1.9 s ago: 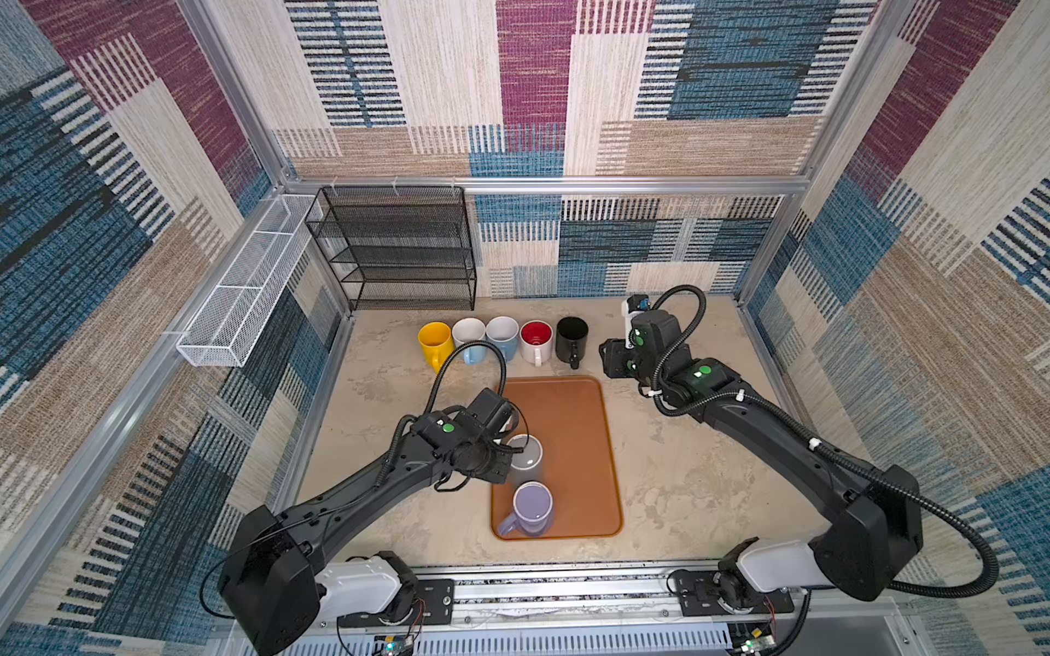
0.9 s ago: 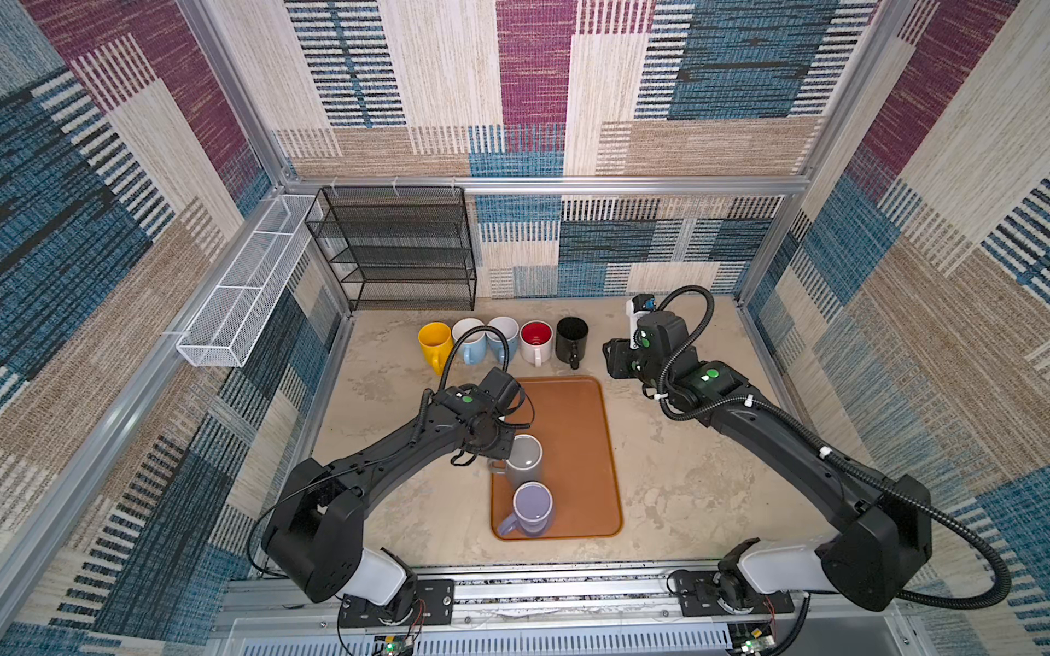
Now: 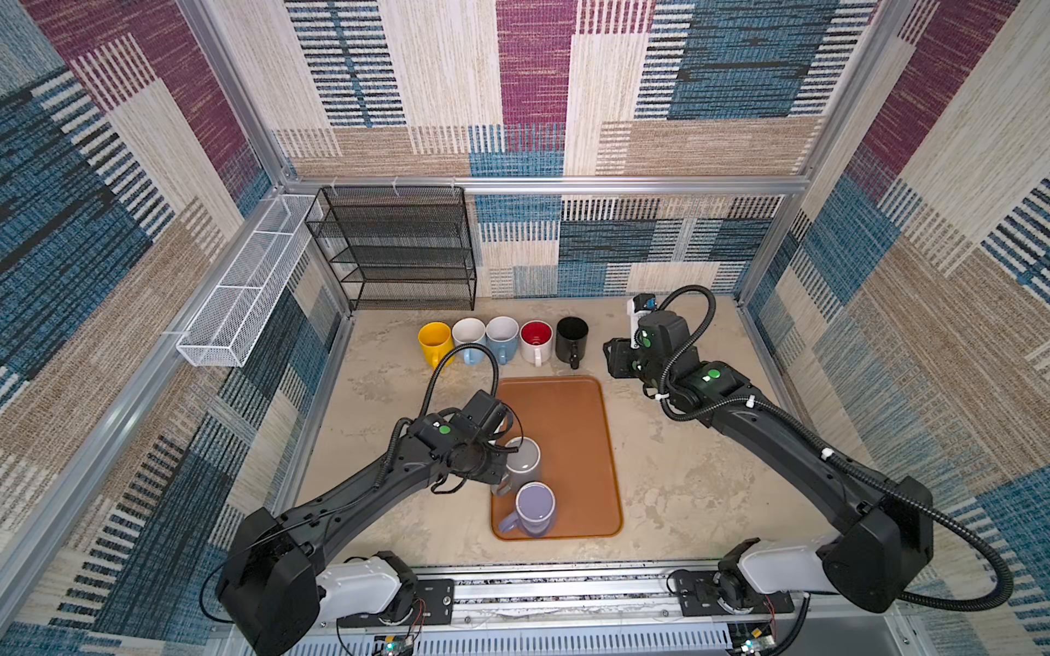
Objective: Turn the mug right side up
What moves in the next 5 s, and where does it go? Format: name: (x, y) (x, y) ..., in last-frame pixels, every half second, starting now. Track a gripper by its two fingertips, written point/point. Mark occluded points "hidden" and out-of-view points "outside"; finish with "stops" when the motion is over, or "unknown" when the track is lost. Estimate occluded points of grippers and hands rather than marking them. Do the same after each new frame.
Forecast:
gray mug: (522, 461) (523, 459) (525, 456) (527, 452) (529, 446) (531, 440) (537, 427) (538, 414) (540, 397) (532, 356) (538, 346)
robot's left gripper: (488, 467)/(499, 470) (497, 473)/(508, 476) (509, 479)/(520, 483) (511, 476)/(522, 480) (516, 472)/(525, 475) (523, 466)/(527, 468) (526, 457)/(530, 458) (526, 439)/(529, 441) (530, 420)/(534, 420) (525, 379)/(528, 379) (531, 365)/(534, 366)
robot's right gripper: (604, 347)/(624, 347) (605, 347)/(624, 347) (605, 346)/(625, 346) (607, 347)/(627, 347) (607, 348)/(627, 348) (609, 350)/(629, 350) (612, 353)/(631, 354) (612, 357)/(631, 357) (598, 363)/(614, 363) (582, 364)/(594, 363) (572, 368)/(580, 366)

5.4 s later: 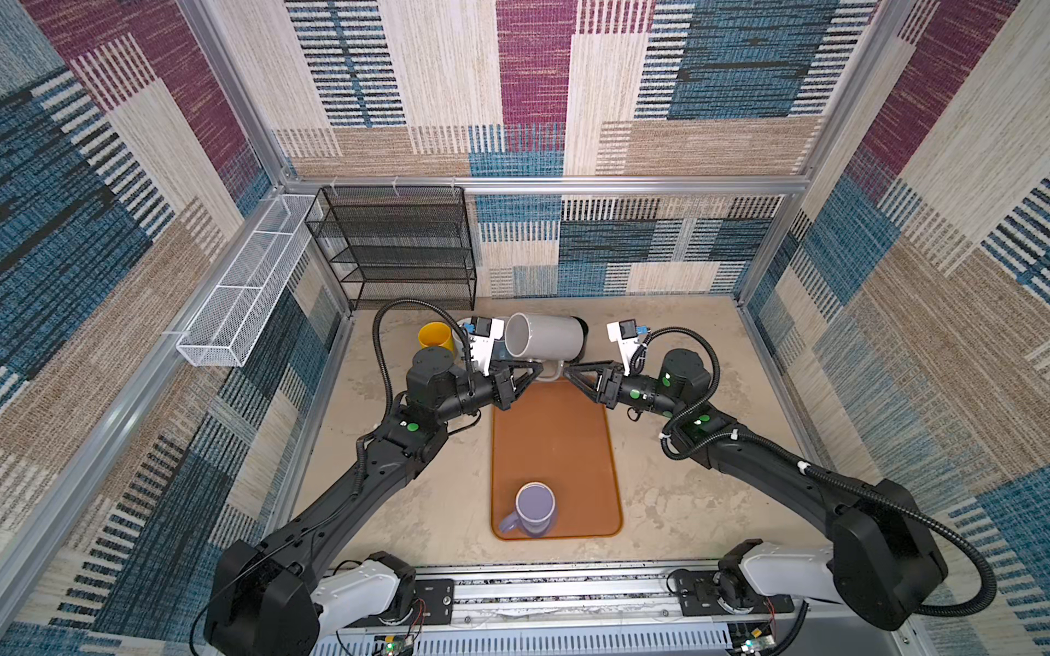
gray mug: (543, 338) (548, 334) (552, 330) (556, 327) (559, 326) (559, 326) (560, 322) (567, 316) (583, 310) (602, 305) (616, 303)
robot's left gripper: (539, 365)/(541, 366) (544, 362)/(546, 363) (548, 359)/(549, 360) (551, 359)/(552, 361) (554, 359)/(554, 361) (554, 357)/(557, 366) (547, 357)/(553, 366) (539, 364)/(549, 371) (531, 366)/(543, 372) (524, 366)/(538, 370) (518, 370)/(533, 375)
robot's right gripper: (564, 372)/(569, 369) (564, 371)/(566, 367) (564, 362)/(564, 358) (565, 357)/(563, 353) (566, 355)/(565, 353) (567, 356)/(566, 354) (570, 351)/(570, 349) (578, 342)/(579, 341) (593, 334)/(596, 333) (608, 328)/(613, 328) (623, 319)/(628, 319)

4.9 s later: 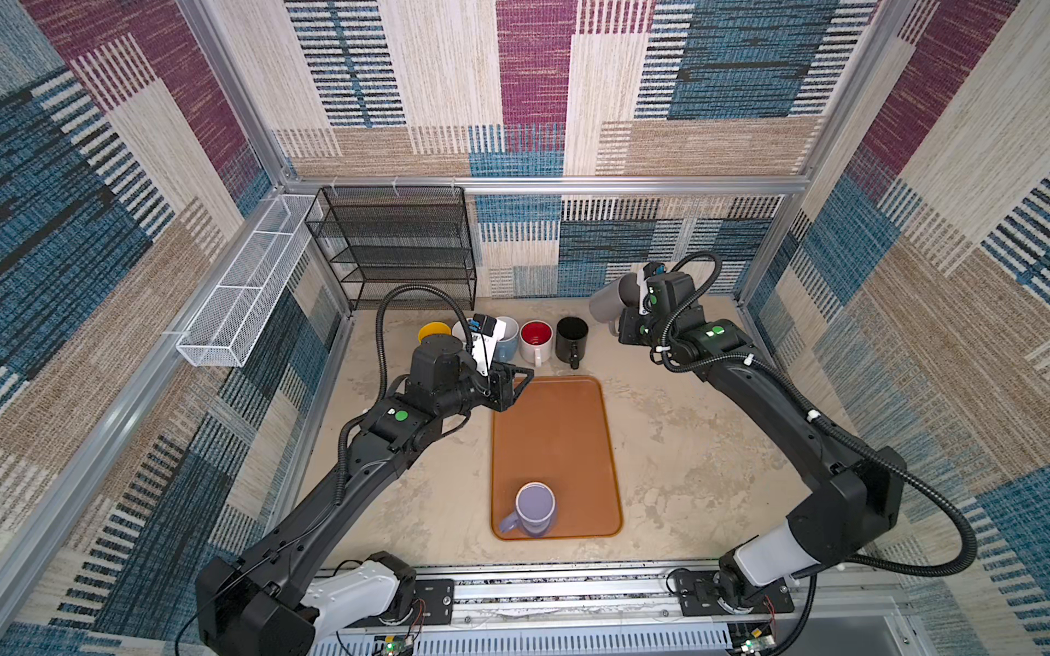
gray mug: (615, 302) (617, 312) (614, 326) (609, 335) stops
robot's left gripper: (519, 370)/(534, 374) (523, 376)/(538, 381) (526, 389)/(539, 393) (524, 392)/(537, 396) (522, 391)/(535, 395) (522, 392)/(535, 396) (520, 393)/(535, 397) (518, 394)/(534, 399) (504, 406)/(521, 410) (484, 452)/(500, 454) (487, 482)/(503, 484)
robot's right gripper: (621, 320)/(627, 320) (622, 323)/(628, 323) (619, 333)/(625, 332) (614, 343)/(619, 342) (611, 345)/(616, 345) (610, 348)/(615, 348) (609, 348)/(614, 347) (606, 345)/(617, 343) (611, 338)/(624, 336) (618, 340)/(632, 339) (623, 351)/(636, 351)

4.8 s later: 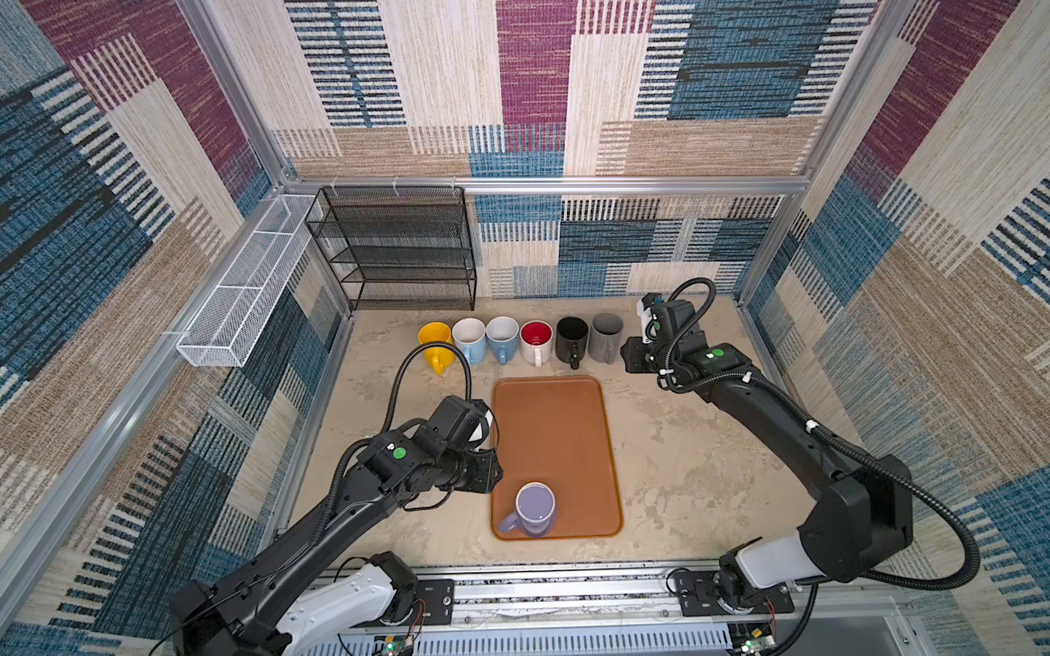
purple mug: (532, 508) (532, 508) (532, 508) (542, 506) (550, 499) (553, 495) (553, 495) (561, 490) (564, 485) (568, 481) (567, 473)
robot's left gripper: (486, 474)/(502, 475) (492, 492)/(508, 495) (497, 511)/(512, 516) (517, 520)/(531, 527) (536, 509)/(550, 517) (529, 504)/(543, 513) (529, 504)/(542, 515) (536, 499)/(548, 510) (539, 497)/(548, 505) stops
robot's right gripper: (622, 351)/(635, 351) (624, 351)/(637, 351) (631, 350)/(644, 351) (633, 350)/(647, 351) (638, 351)/(651, 352) stops

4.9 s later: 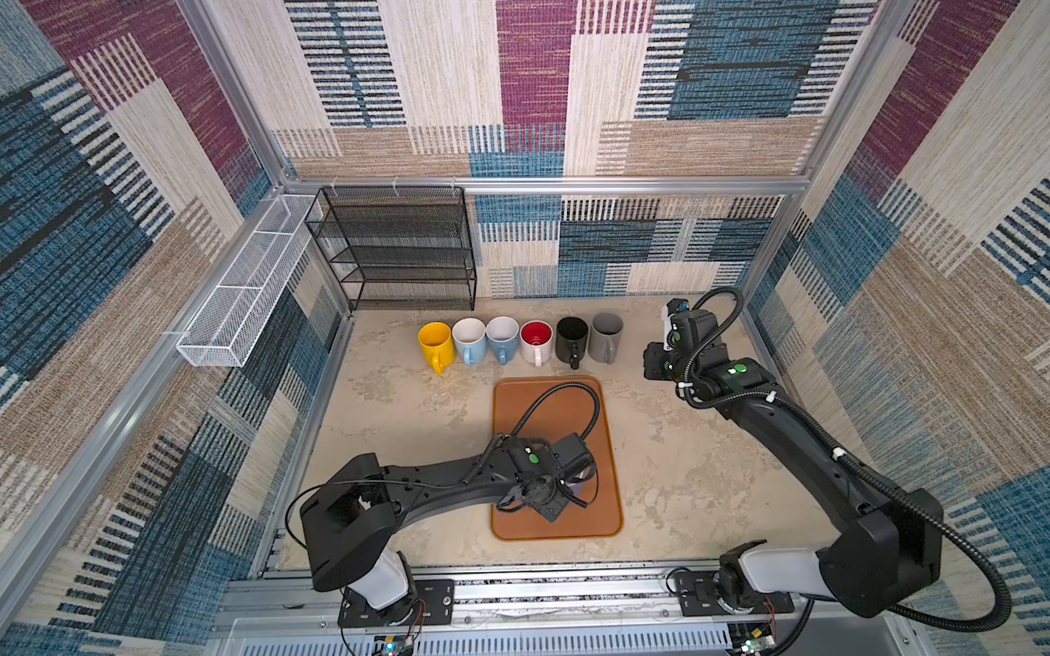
purple mug: (568, 474) (564, 465) (559, 455) (553, 441) (548, 429) (546, 412) (548, 381) (546, 348) (539, 329) (547, 321) (562, 323)
robot's left gripper: (546, 495)/(550, 498) (545, 489)/(549, 492) (540, 475)/(544, 477) (533, 462)/(537, 464) (534, 448)/(538, 450) (533, 433)/(537, 434) (535, 401)/(539, 401) (539, 362)/(543, 363) (535, 355)/(538, 355) (544, 347)/(547, 348) (558, 353)/(560, 354)
robot's right gripper: (645, 354)/(658, 355) (646, 355)/(659, 356) (644, 358)/(656, 359) (640, 360)/(652, 361) (633, 361)/(644, 362) (626, 362)/(636, 363) (617, 358)/(627, 359) (610, 357)/(619, 357) (597, 355)/(603, 354) (575, 358)/(580, 354) (571, 357)/(574, 351)

